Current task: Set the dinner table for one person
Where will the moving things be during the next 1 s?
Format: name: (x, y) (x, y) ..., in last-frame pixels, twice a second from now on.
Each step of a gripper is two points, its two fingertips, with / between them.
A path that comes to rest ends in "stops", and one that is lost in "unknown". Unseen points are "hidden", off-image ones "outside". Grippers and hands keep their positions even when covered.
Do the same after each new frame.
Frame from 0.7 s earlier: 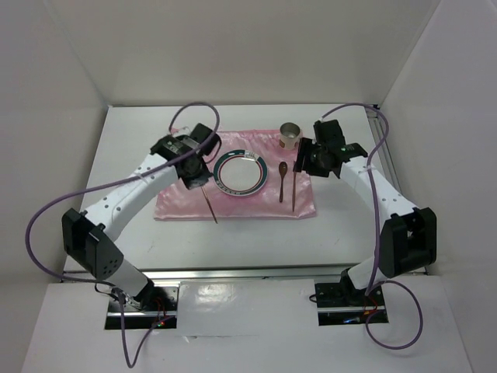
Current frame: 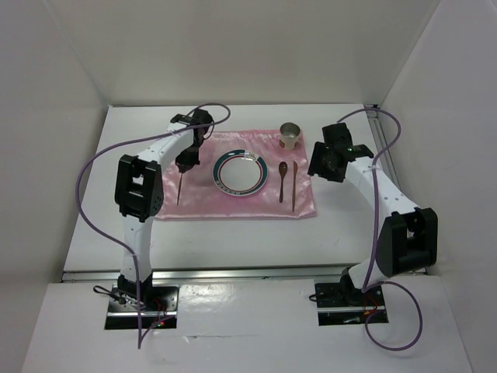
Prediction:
copper fork: (182, 178) (191, 176) (193, 178)
robot's left gripper: (182, 171)/(182, 171) (190, 170)/(192, 170) (177, 156)/(200, 156)
robot's right gripper: (312, 174)/(328, 178) (316, 171)/(338, 177) (319, 168)/(344, 176)

